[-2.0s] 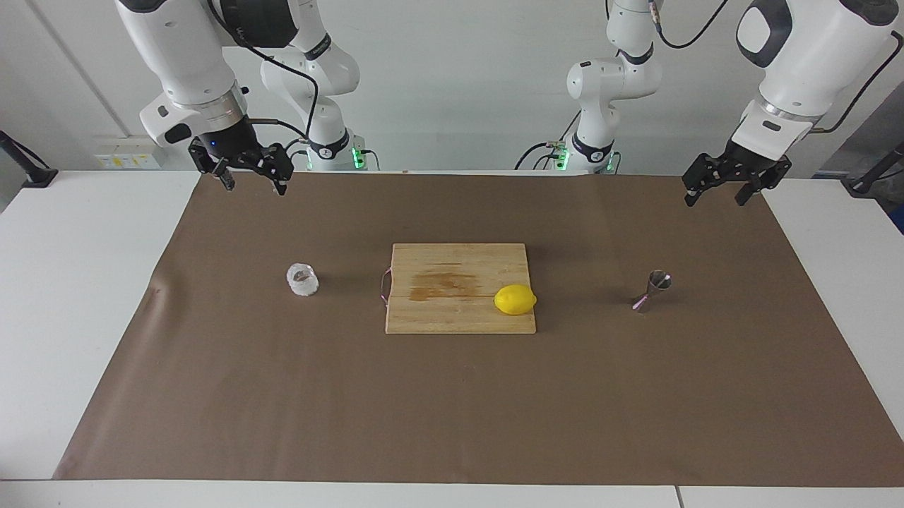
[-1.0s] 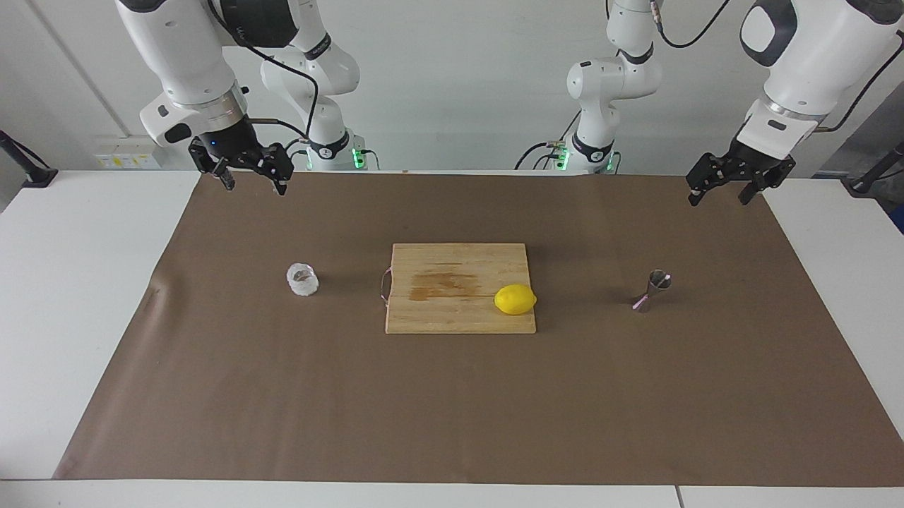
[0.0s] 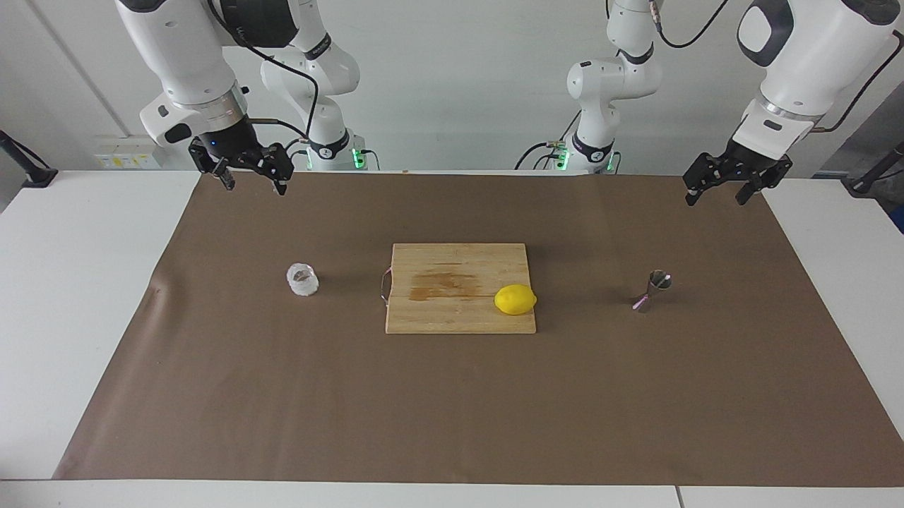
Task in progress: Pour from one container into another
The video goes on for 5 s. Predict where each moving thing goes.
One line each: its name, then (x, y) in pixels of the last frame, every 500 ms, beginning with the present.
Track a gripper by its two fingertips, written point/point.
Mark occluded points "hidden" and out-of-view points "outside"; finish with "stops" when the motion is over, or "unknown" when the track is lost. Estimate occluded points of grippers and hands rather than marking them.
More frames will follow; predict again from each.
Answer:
robot's left gripper: (693, 201)/(740, 200) (695, 202)/(739, 199) (688, 223)/(719, 219) (665, 240)/(684, 228) (668, 254)/(673, 233) (676, 267)/(673, 244) (691, 282)/(681, 258) (684, 284)/(674, 259) (677, 285)/(667, 256) (675, 290)/(663, 259) (668, 293)/(656, 261)

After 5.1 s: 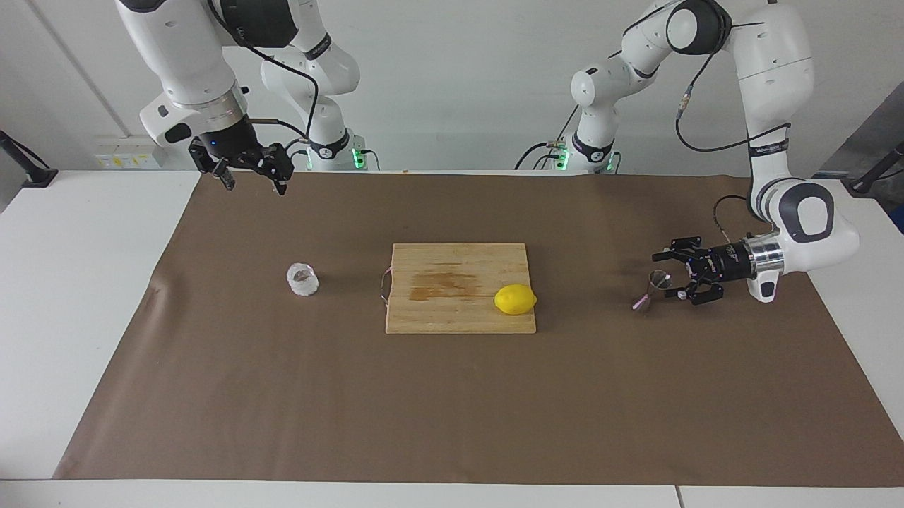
robot's left gripper: (667, 294)/(655, 261) (667, 298)/(655, 265) (666, 301)/(653, 268) (668, 303)/(654, 270) (665, 304)/(651, 271) (664, 303)/(650, 272) (660, 301)/(649, 275) (661, 301)/(650, 276) (660, 300)/(650, 277) (657, 297)/(650, 281) (648, 293)/(642, 276)

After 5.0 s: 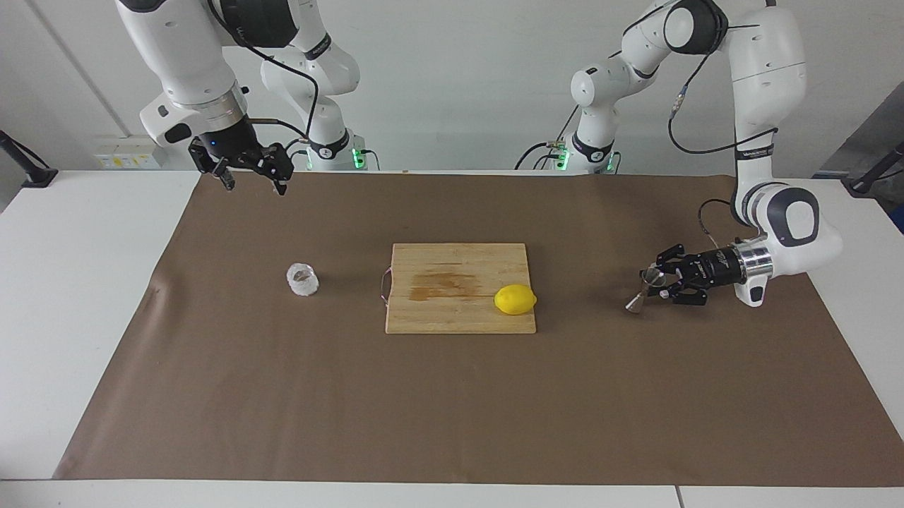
metal jigger: (644, 289) (623, 281) (587, 270) (534, 266) (482, 273) (447, 276) (432, 273) (431, 280) (431, 284) stops
robot's left gripper: (650, 294)/(643, 277) (630, 285)/(625, 267) (589, 272)/(587, 255) (535, 269)/(534, 251) (480, 278)/(478, 260) (445, 283)/(441, 265) (428, 279)/(424, 262) (428, 287)/(424, 270) stops

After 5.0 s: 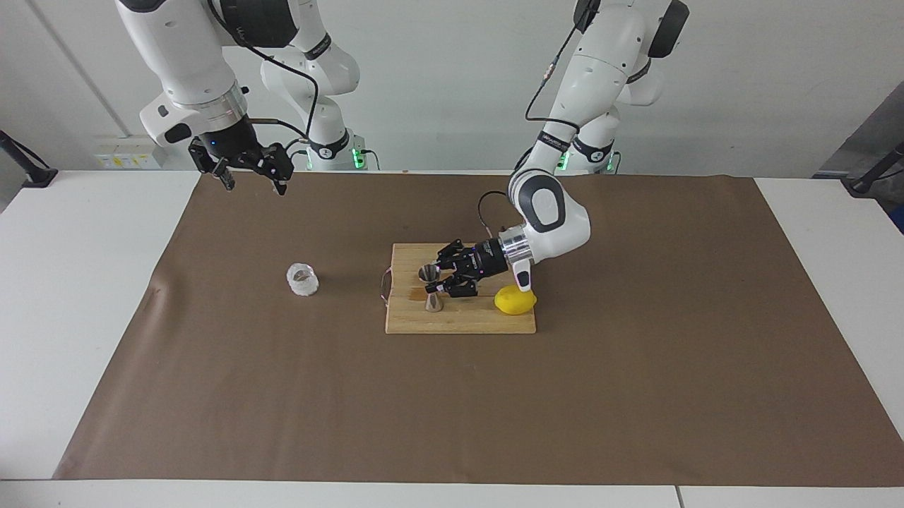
robot's left gripper: (427, 291)/(423, 276) (440, 301)/(433, 272) (461, 304)/(458, 277) (495, 296)/(501, 277) (516, 298)/(533, 284) (516, 298)/(533, 284) (519, 298)/(539, 286) (558, 268)/(578, 252) (622, 265)/(660, 261) (663, 229)/(711, 227) (699, 208)/(748, 207)
robot's right gripper: (233, 186)/(281, 191) (233, 186)/(281, 191) (233, 186)/(281, 191) (226, 187)/(274, 191) (238, 213)/(286, 197) (256, 243)/(289, 212) (272, 269)/(288, 233) (285, 284)/(294, 250) (293, 290)/(300, 258) (298, 297)/(305, 265) (302, 296)/(308, 266)

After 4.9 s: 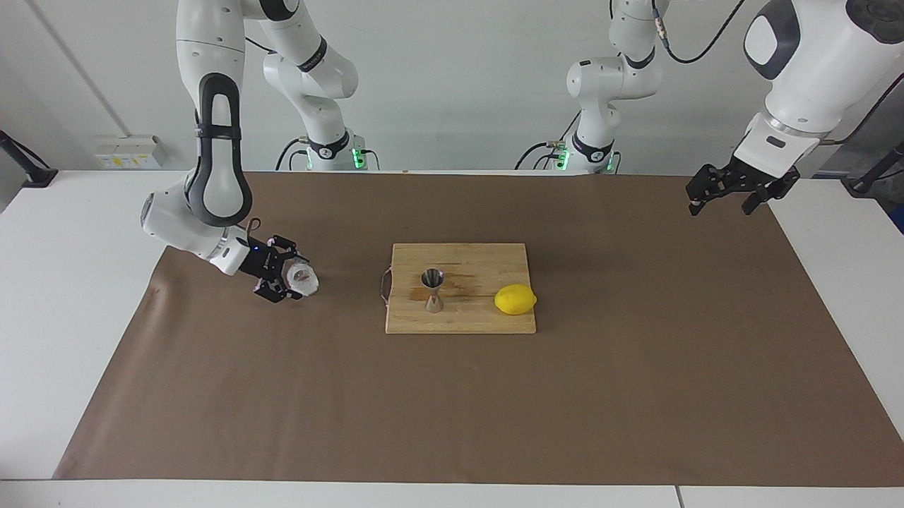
small clear glass cup: (302, 279) (309, 277) (315, 275) (349, 263) (380, 254) (404, 253) (415, 258) (413, 259) (416, 263) (411, 268) (411, 270)
robot's left gripper: (697, 210)/(746, 209) (686, 228)/(736, 228) (686, 225)/(735, 225) (686, 213)/(735, 212) stops
robot's right gripper: (301, 297)/(307, 265) (308, 293)/(312, 276) (317, 290)/(322, 273) (350, 277)/(356, 257) (375, 269)/(384, 250) (394, 270)/(403, 251) (404, 276)/(412, 257) (401, 272)/(407, 253) (410, 277)/(414, 258) (406, 281)/(409, 263) (407, 281)/(408, 264)

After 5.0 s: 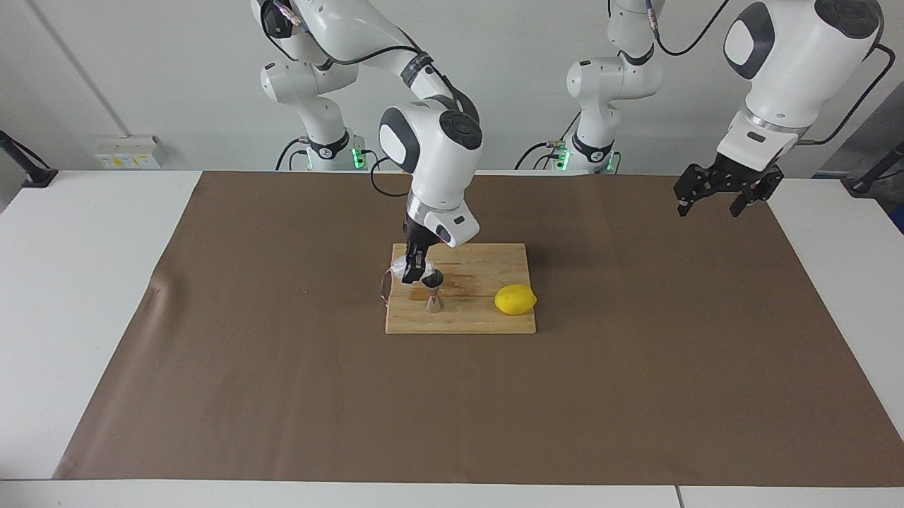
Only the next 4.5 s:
small clear glass cup: (411, 270) (411, 270) (411, 270) (412, 269) (410, 268) (410, 267) (410, 267) (410, 268) (406, 268) (392, 280)
robot's right gripper: (407, 281)/(408, 263) (410, 282)/(410, 264) (409, 282)/(408, 265) (411, 282)/(409, 265) (411, 280)/(410, 263) (405, 280)/(406, 263) (406, 280)/(407, 262) (405, 282)/(407, 263) (404, 282)/(405, 263) (386, 298)/(387, 278)

